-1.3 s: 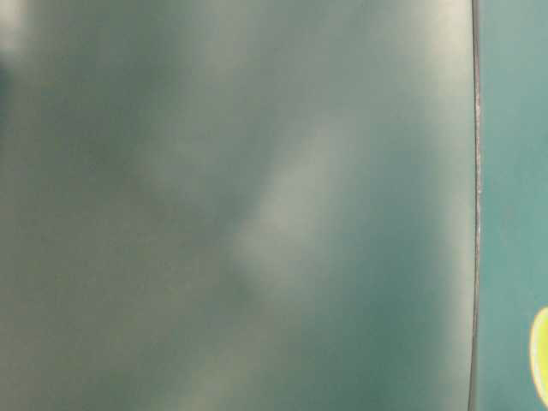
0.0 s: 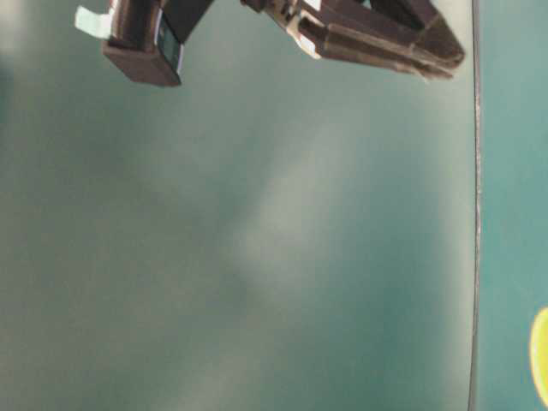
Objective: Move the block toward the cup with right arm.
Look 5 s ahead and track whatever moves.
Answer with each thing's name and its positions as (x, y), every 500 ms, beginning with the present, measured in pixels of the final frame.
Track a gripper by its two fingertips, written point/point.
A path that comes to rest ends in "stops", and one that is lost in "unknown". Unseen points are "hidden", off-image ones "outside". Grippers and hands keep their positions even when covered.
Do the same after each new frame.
orange block: hidden hidden hidden hidden hidden hidden (426, 195) (400, 274) (394, 337) (390, 343) (386, 348)
black robot gripper: (462, 60)/(451, 76) outside outside outside outside outside (434, 201)/(425, 199) (407, 281)/(400, 275) (396, 351)/(400, 341) (392, 357)/(396, 346) (388, 362)/(392, 351)

